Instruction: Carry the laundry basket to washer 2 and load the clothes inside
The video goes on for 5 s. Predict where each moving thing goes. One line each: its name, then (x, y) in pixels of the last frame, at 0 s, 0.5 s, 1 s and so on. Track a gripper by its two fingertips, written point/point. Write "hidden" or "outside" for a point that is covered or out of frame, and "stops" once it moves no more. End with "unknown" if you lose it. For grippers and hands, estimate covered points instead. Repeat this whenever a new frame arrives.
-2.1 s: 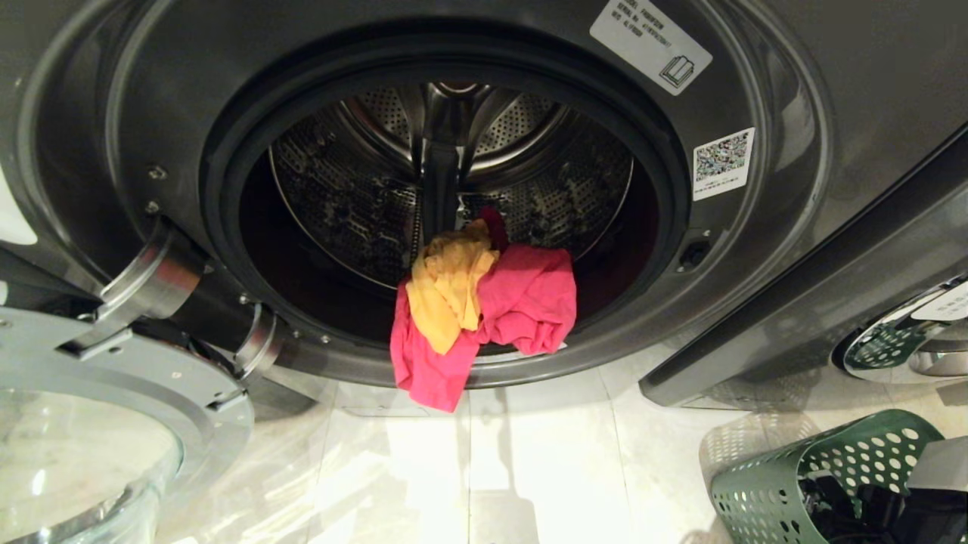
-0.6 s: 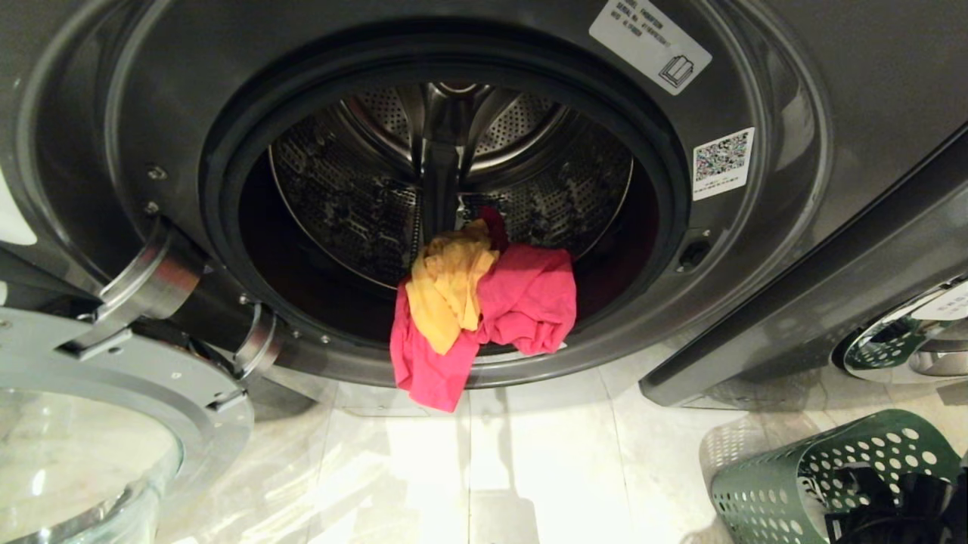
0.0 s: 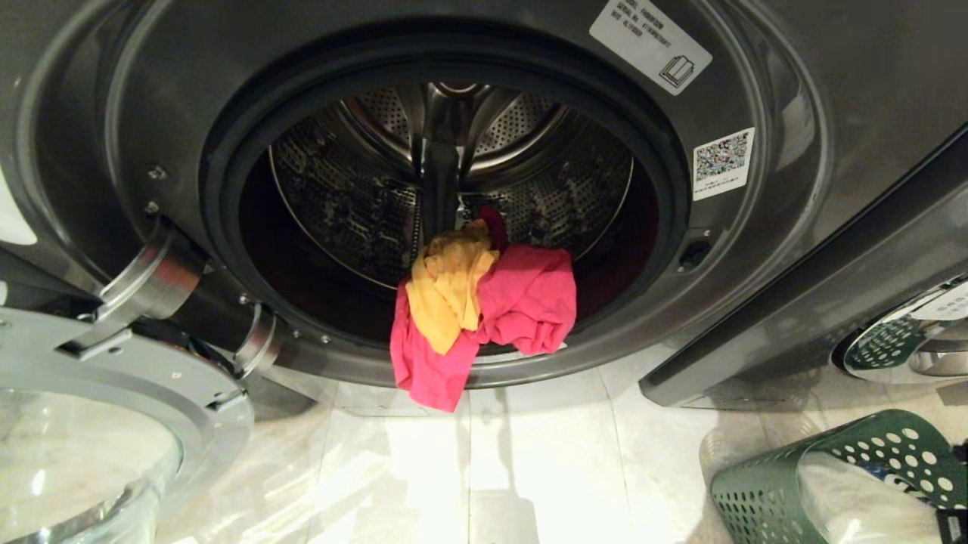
white T-shirt with blue print: (874, 511) (908, 469) (898, 426) (827, 423) (749, 426) (660, 423) (581, 395) (528, 327) (495, 304) (490, 299) (488, 294)
robot's right gripper: (939, 526)/(943, 526) outside outside (956, 380)/(961, 377) (810, 366)/(814, 362) (708, 368)/(712, 363) (610, 303)/(615, 298) (520, 235)/(525, 231) (475, 211)/(480, 209) (467, 166)/(472, 166) (512, 103)/(516, 103)

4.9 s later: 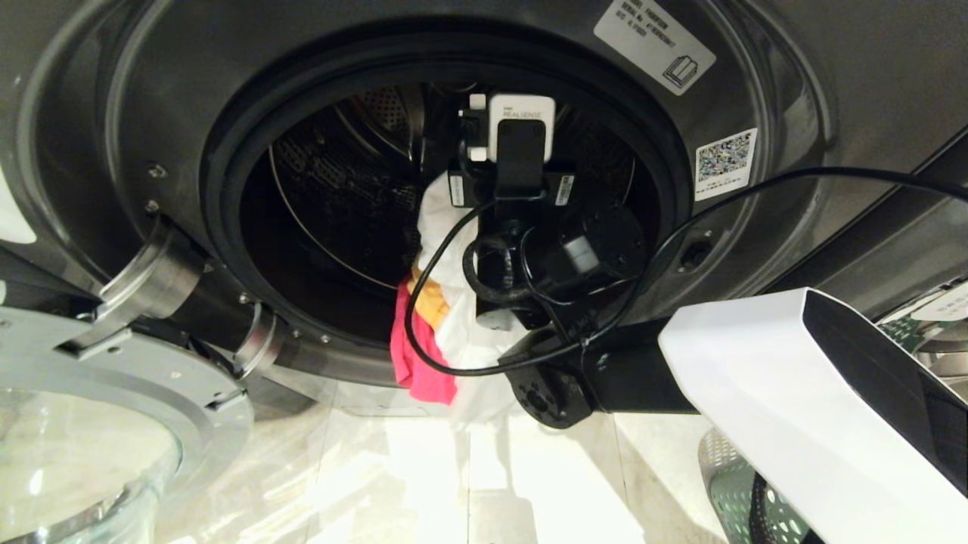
robot's right gripper: (504, 119)/(508, 119) (506, 117)/(510, 117) (509, 144)/(513, 145) (521, 181)/(524, 181) (507, 190)/(541, 190) (490, 157)/(558, 160) (445, 191)/(531, 184) (476, 266)/(571, 241) (556, 332)/(658, 297) (741, 395)/(839, 367) (898, 506)/outside

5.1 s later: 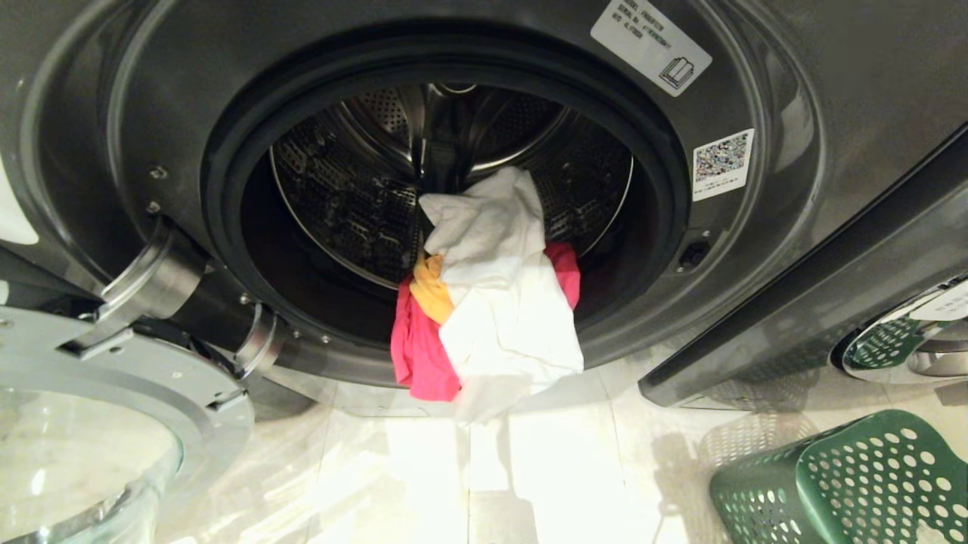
white T-shirt with blue print: (501, 299) (501, 299) (500, 299) (524, 300) (657, 309) (760, 339) (781, 345) stops
pink-red garment: (481, 314) (481, 314) (480, 315) (502, 317) (627, 325) (722, 348) (742, 352) stops
yellow garment: (446, 278) (446, 278) (445, 278) (467, 280) (592, 285) (686, 301) (705, 304) stops
robot's right gripper: (926, 524)/outside outside outside outside outside outside outside outside (734, 493)/(798, 498) (683, 397)/(764, 412) (667, 384)/(752, 398)

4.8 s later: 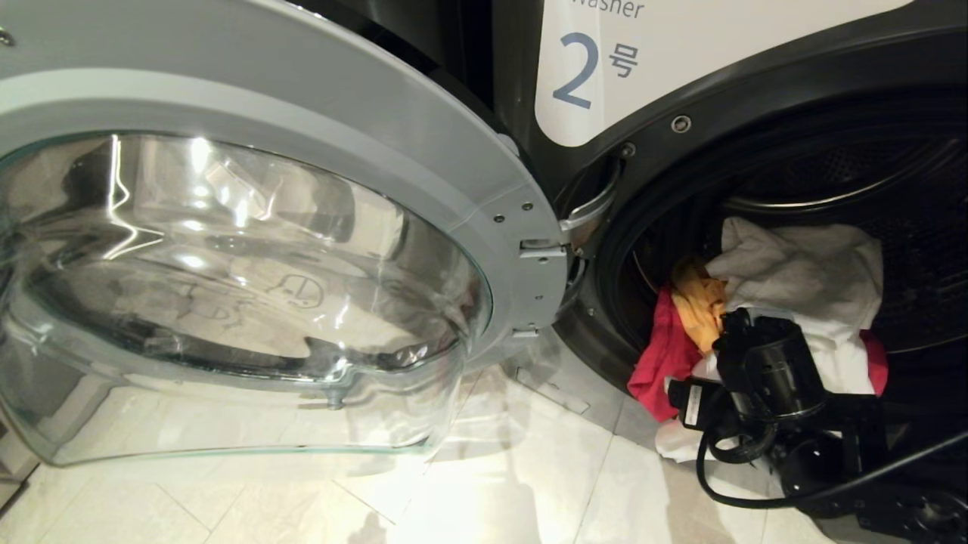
robot's right gripper: (671, 378)/(755, 393) (654, 383)/(735, 396) (643, 374)/(717, 389) (665, 376)/(694, 382) (684, 372)/(687, 372) (711, 310)/(714, 311) (732, 293)/(735, 293) (724, 322)/(727, 323) (711, 389)/(742, 392) (667, 399)/(731, 411) (631, 390)/(705, 404)

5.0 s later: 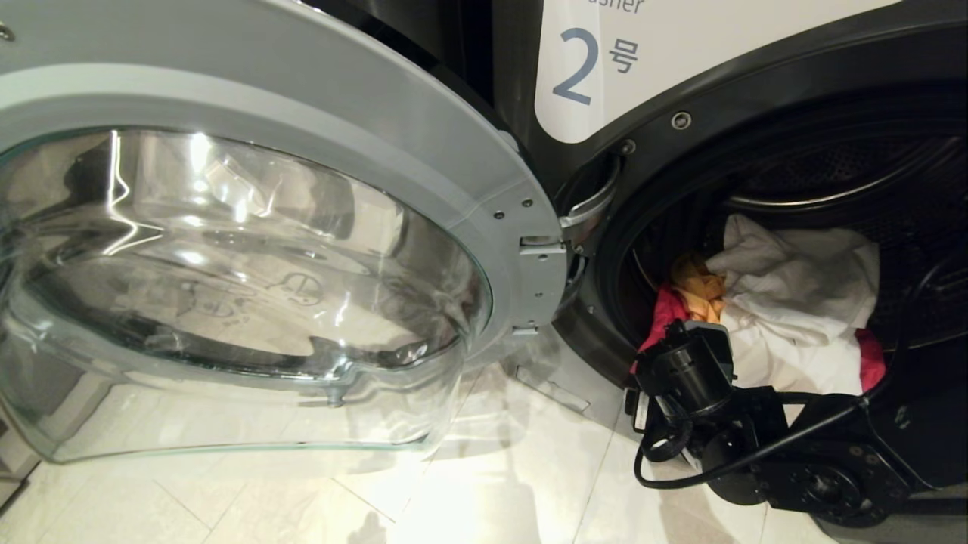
white T-shirt with blue print: (773, 340) (773, 340) (773, 340) (773, 340) (773, 340) (772, 338) (763, 334) (751, 307) (743, 270) (730, 257) (716, 244)
pink-red garment: (743, 348) (743, 348) (743, 348) (743, 348) (743, 348) (743, 344) (743, 327) (739, 295) (736, 281) (742, 291) (748, 301)
yellow garment: (703, 298) (703, 298) (703, 298) (703, 298) (703, 298) (703, 295) (698, 286) (691, 278) hidden hidden (728, 272)
robot's right gripper: (631, 390)/(705, 404) (642, 372)/(722, 388) (657, 376)/(738, 392) (664, 377)/(745, 395) (687, 385)/(726, 394) (706, 390)/(710, 391) (705, 338)/(708, 339) (728, 281)/(732, 281) (750, 208)/(754, 208) (751, 192)/(758, 192) (729, 184)/(785, 190)

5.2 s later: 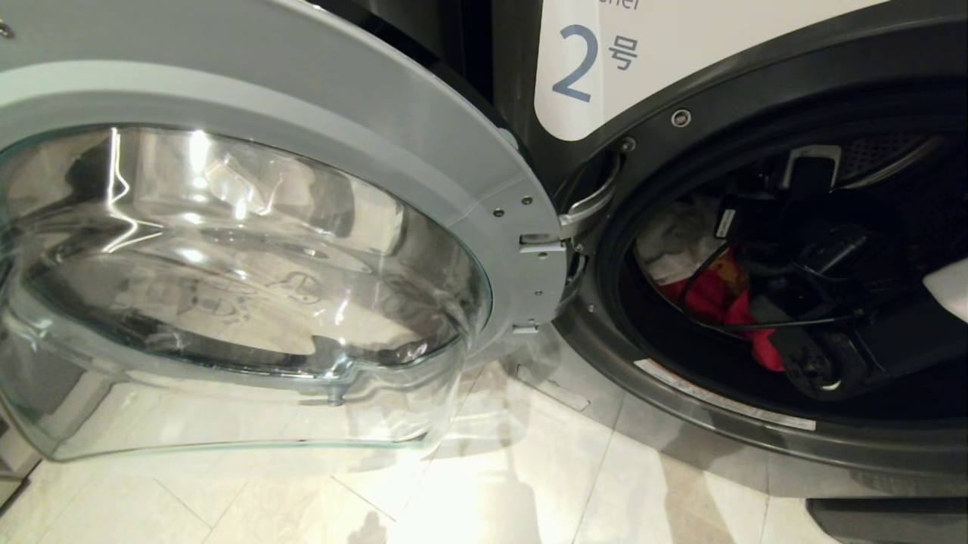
robot's right gripper: (732, 182)/(800, 188) (745, 267)/(839, 271) (864, 427)/(942, 423) (947, 496)/(952, 496) outside outside stops

